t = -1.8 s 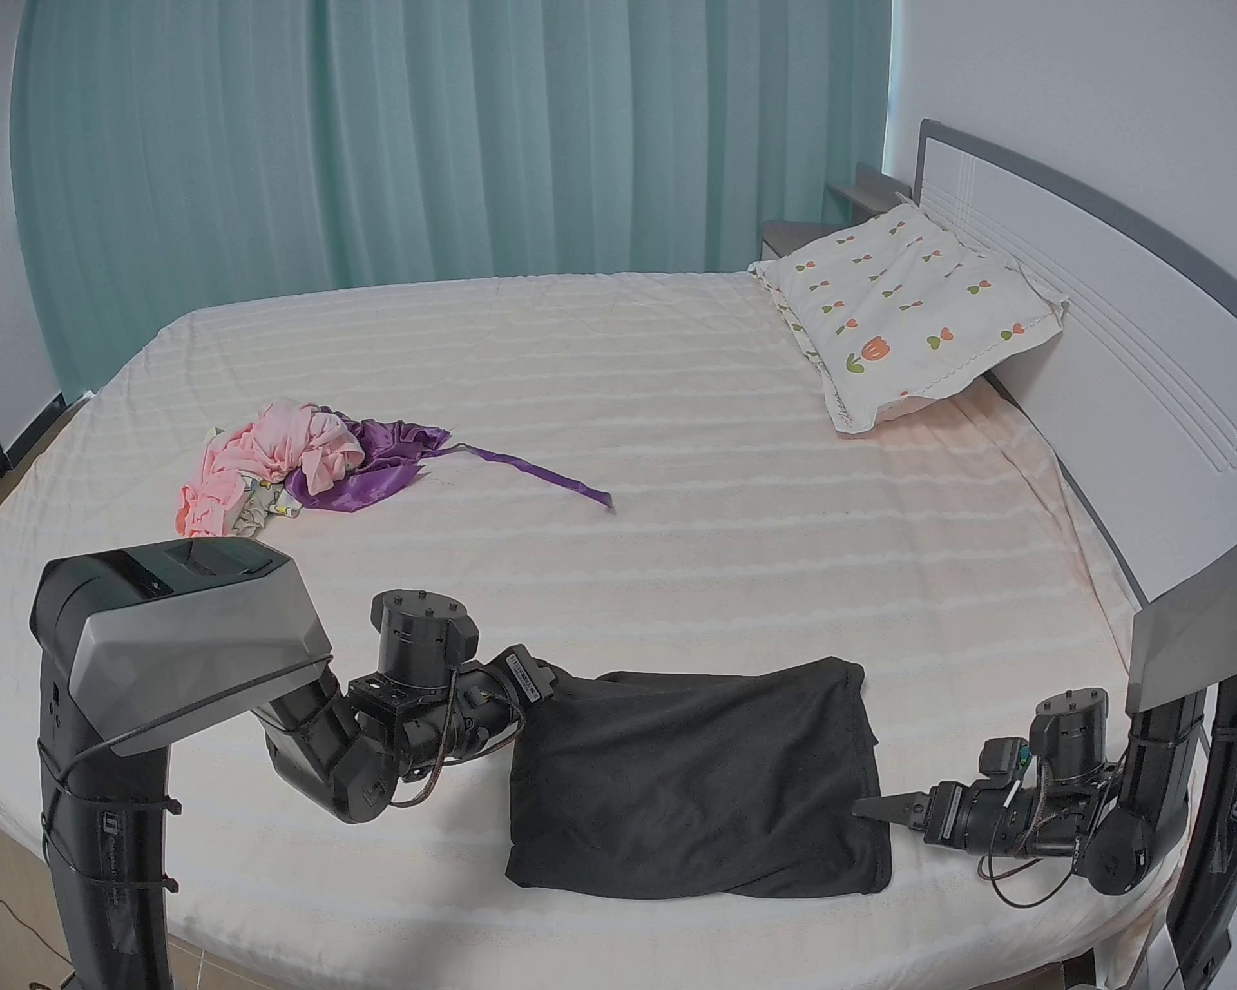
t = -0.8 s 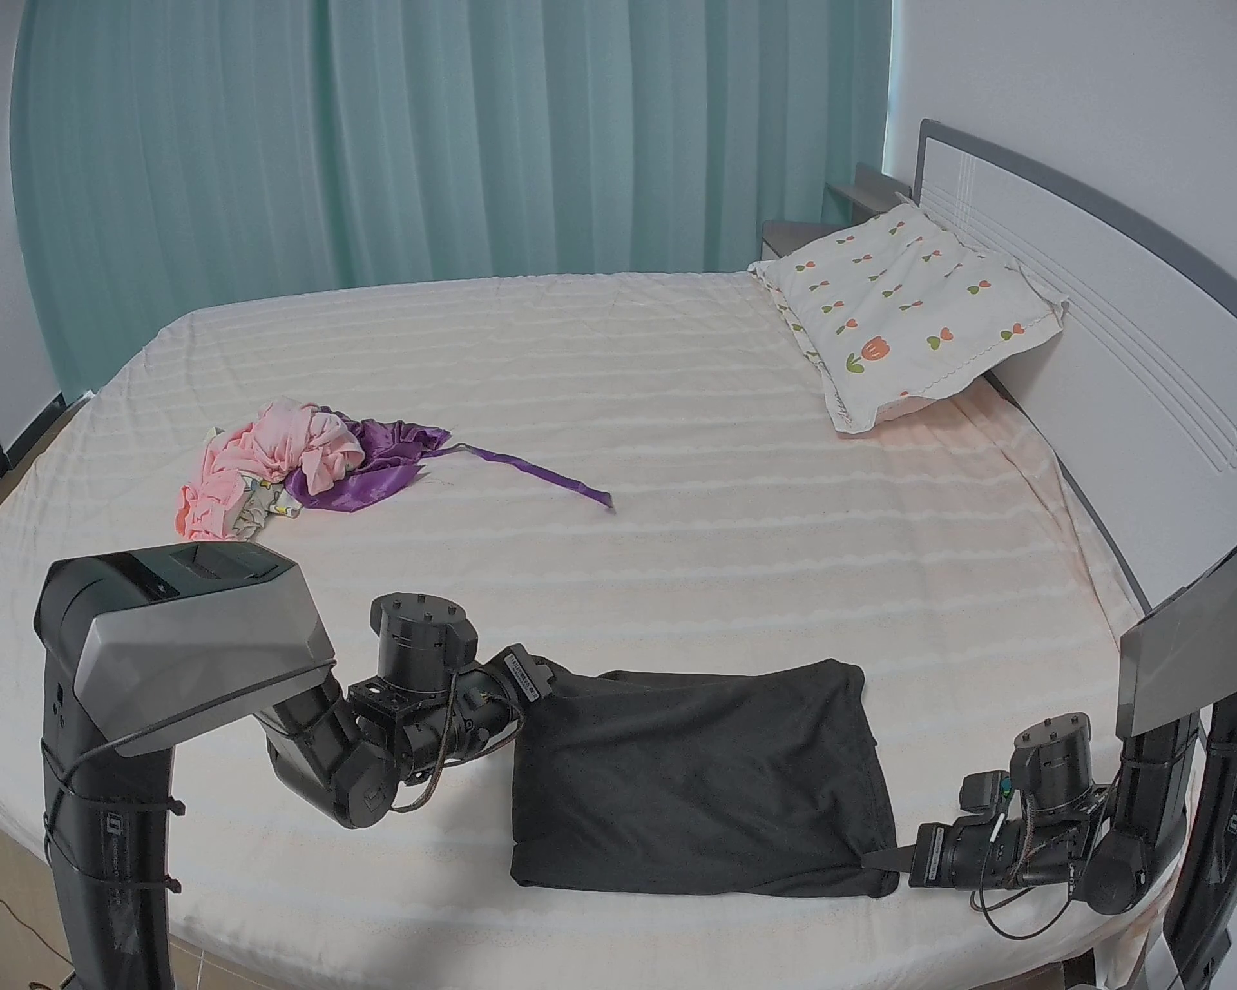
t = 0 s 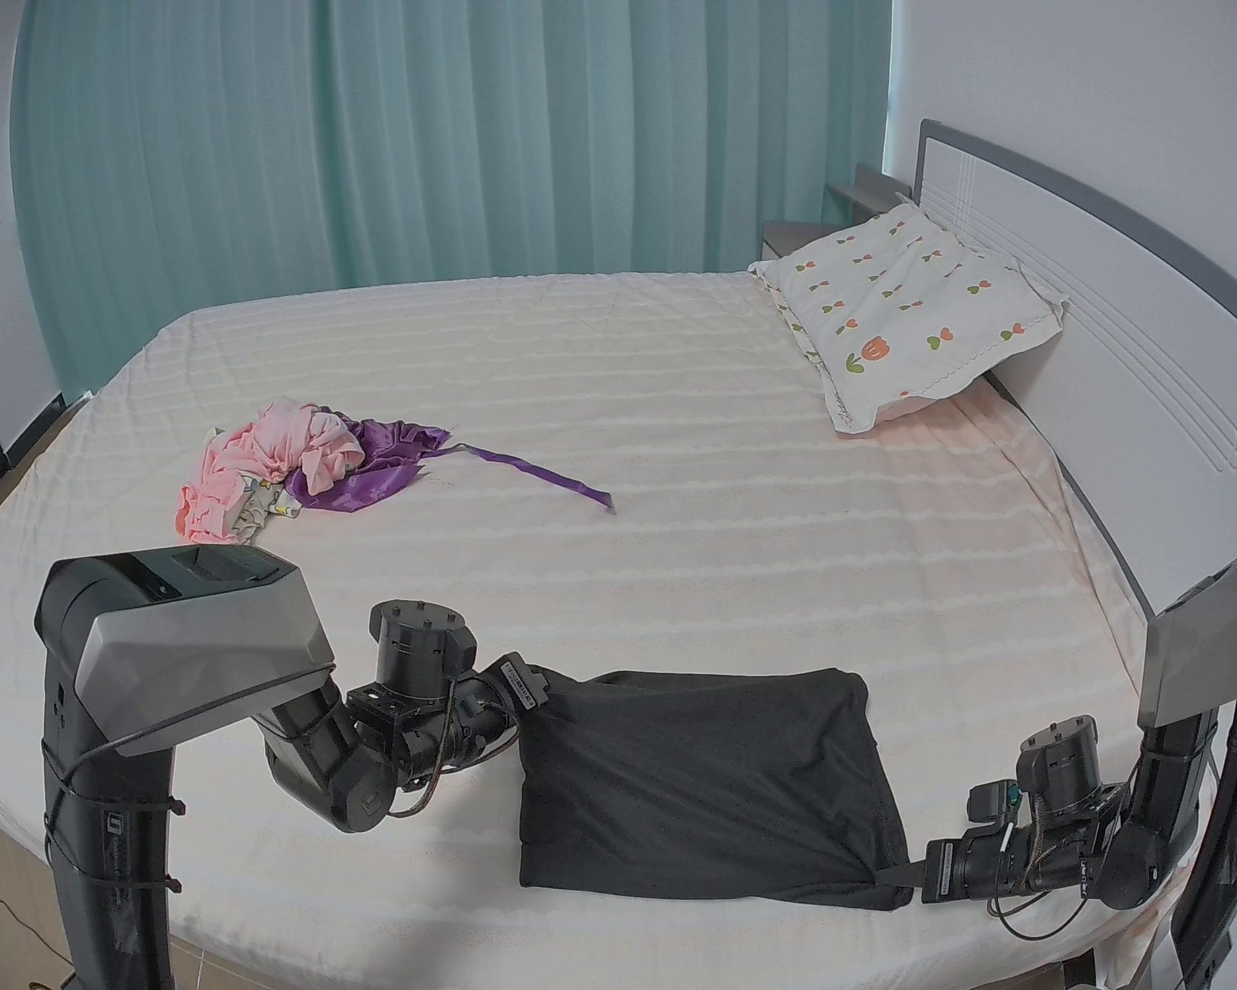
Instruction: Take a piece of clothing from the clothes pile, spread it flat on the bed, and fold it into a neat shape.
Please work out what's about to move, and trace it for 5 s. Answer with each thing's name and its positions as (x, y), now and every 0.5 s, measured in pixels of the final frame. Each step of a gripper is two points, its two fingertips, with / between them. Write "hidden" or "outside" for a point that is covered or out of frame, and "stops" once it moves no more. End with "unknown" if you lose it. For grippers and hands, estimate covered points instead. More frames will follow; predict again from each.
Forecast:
black folded garment: (705, 787) (705, 787) (705, 787) (705, 787) (703, 788) (700, 789) (696, 791) (676, 802) (656, 813) (638, 821) (622, 826)
robot's left gripper: (538, 684)/(542, 681) (525, 697)/(540, 687) (492, 715)/(559, 668) (518, 762)/(594, 732) (541, 765)/(616, 737) (578, 767)/(588, 763) (559, 772)/(566, 770) (548, 773)/(555, 771) (522, 791)/(529, 789) (477, 781)/(484, 778) (463, 787)/(470, 784)
robot's right gripper: (880, 876)/(884, 876) (880, 870)/(888, 870) (879, 803)/(934, 811) (890, 777)/(942, 796) stops

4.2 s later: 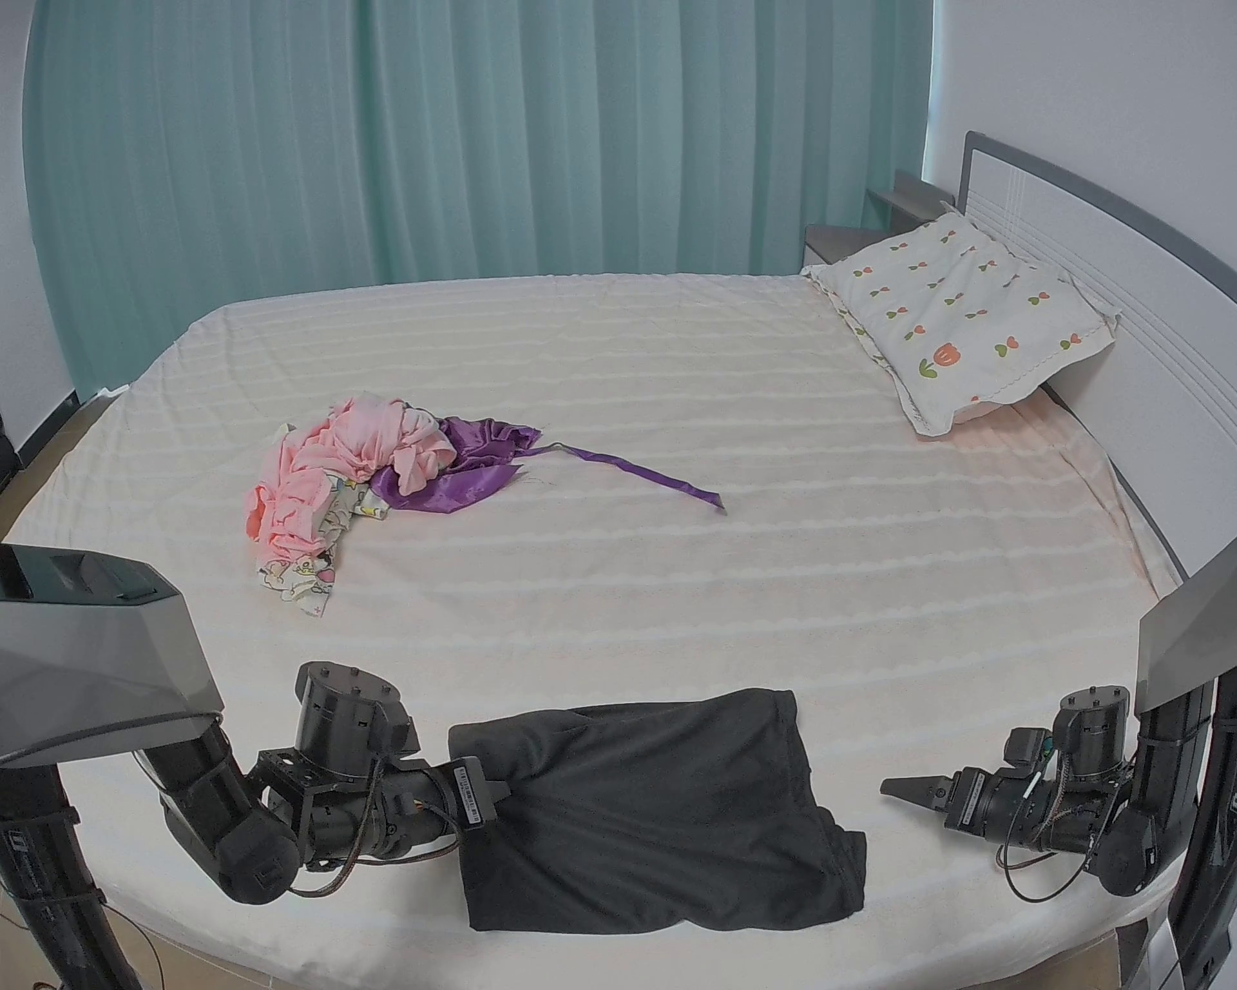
black folded garment: (647, 818) (632, 823) (616, 828) (614, 834) (612, 803) (610, 787) (613, 785) (617, 787) (617, 787) (615, 789) (611, 797)
robot's left gripper: (501, 791)/(507, 789) (468, 783)/(474, 781) (464, 790)/(470, 787) (432, 794)/(508, 767) (411, 783)/(485, 752) (387, 750)/(449, 710) (401, 777)/(464, 742) (422, 832)/(491, 819) (447, 849)/(487, 842) (453, 866)/(457, 865) (444, 872)/(449, 872)
robot's right gripper: (886, 784)/(937, 804) (888, 779)/(939, 799) (887, 780)/(938, 799) (883, 779)/(934, 799) (812, 824)/(871, 835) (766, 835)/(823, 840) (805, 872)/(809, 872) (780, 869)/(835, 871) (776, 867)/(841, 869) stops

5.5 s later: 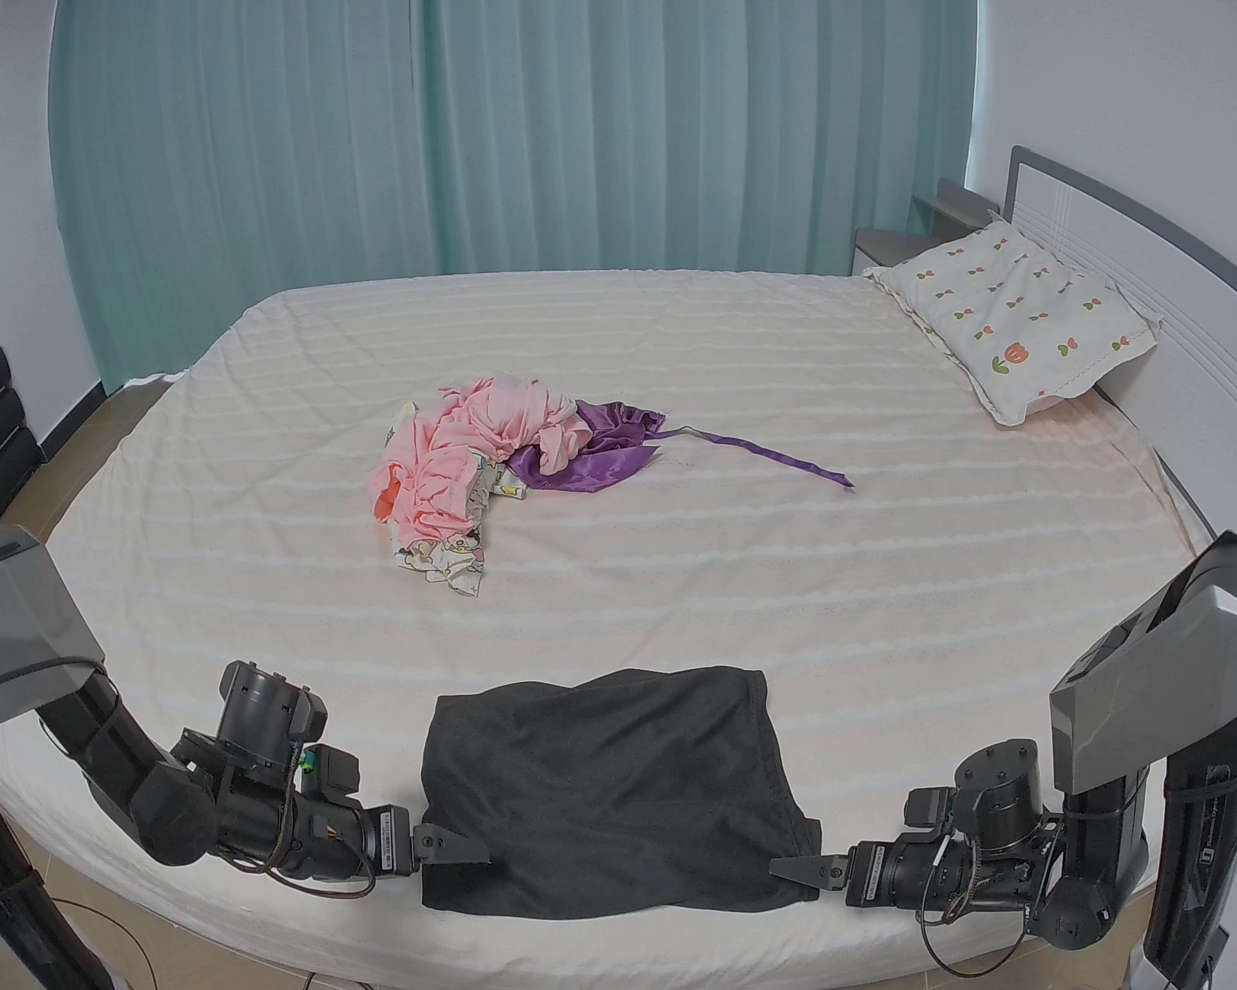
robot's left gripper: (408, 867)/(486, 857) (417, 758)/(489, 724) (450, 741)/(490, 722) (461, 720)/(467, 716) (460, 729)/(465, 726) (458, 733)/(464, 729) (440, 735)/(472, 715) (388, 694)/(441, 639) (293, 636)/(359, 595) (160, 659)/(233, 632) (69, 712)/(145, 705)
robot's right gripper: (780, 861)/(844, 865) (779, 855)/(843, 860) (777, 819)/(839, 829) (747, 706)/(805, 729) (731, 680)/(767, 696) (756, 653)/(759, 654) (737, 638)/(781, 664) (776, 608)/(828, 643) (886, 577)/(943, 609) (1044, 575)/(1091, 590) (1101, 768)/(1158, 728)

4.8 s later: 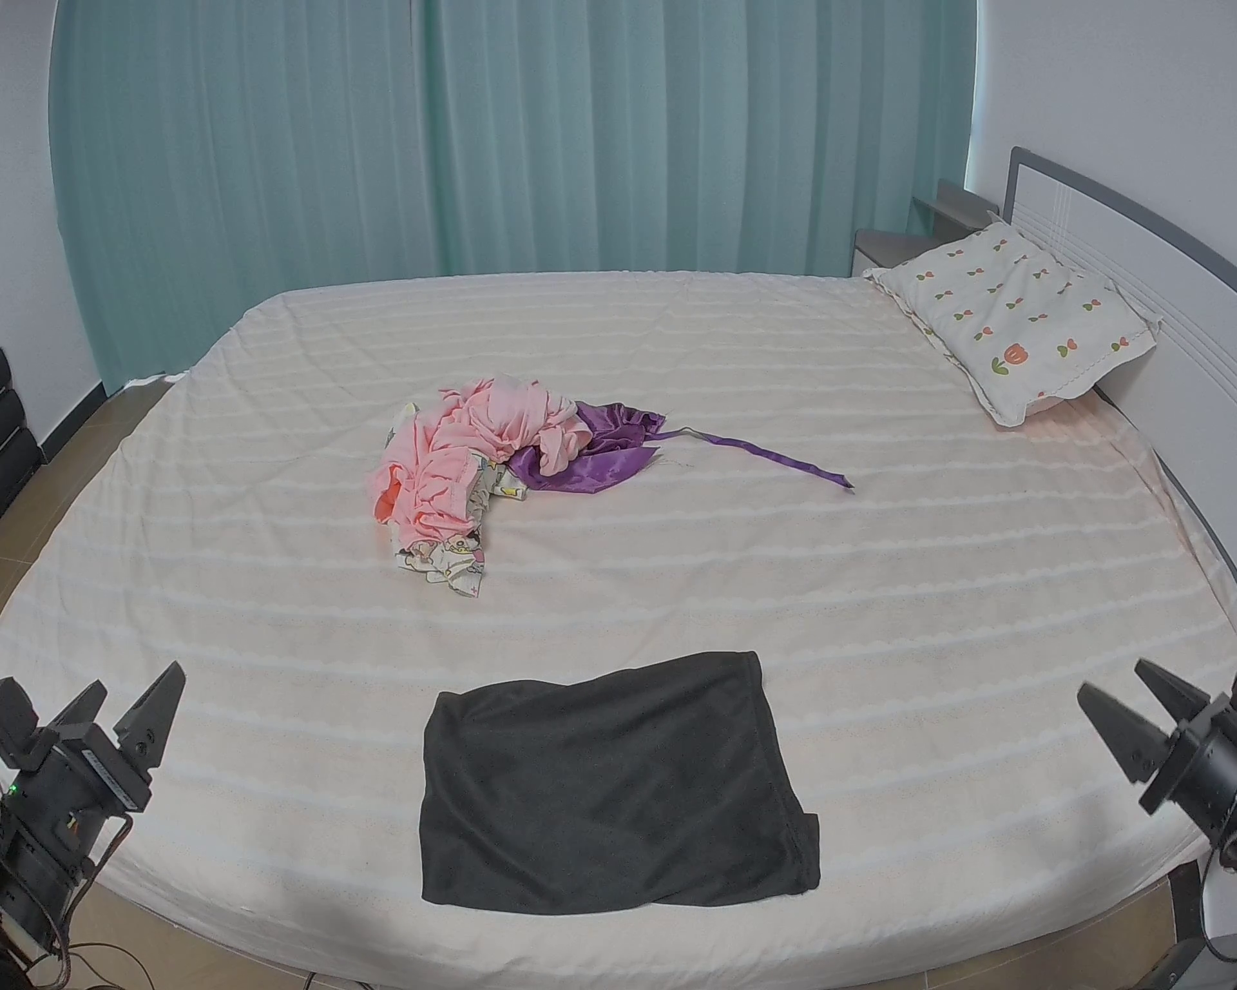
robot's left gripper: (103, 687)/(178, 671) (30, 766)/(104, 769) outside/(67, 812) (4, 806)/(84, 826) (50, 817)/(139, 865) (62, 825)/(152, 876) stops
robot's right gripper: (1087, 681)/(1140, 662) (1120, 846)/(1182, 792) (1151, 840)/(1218, 794) (1151, 846)/(1224, 790) (1155, 842)/(1223, 791) stops

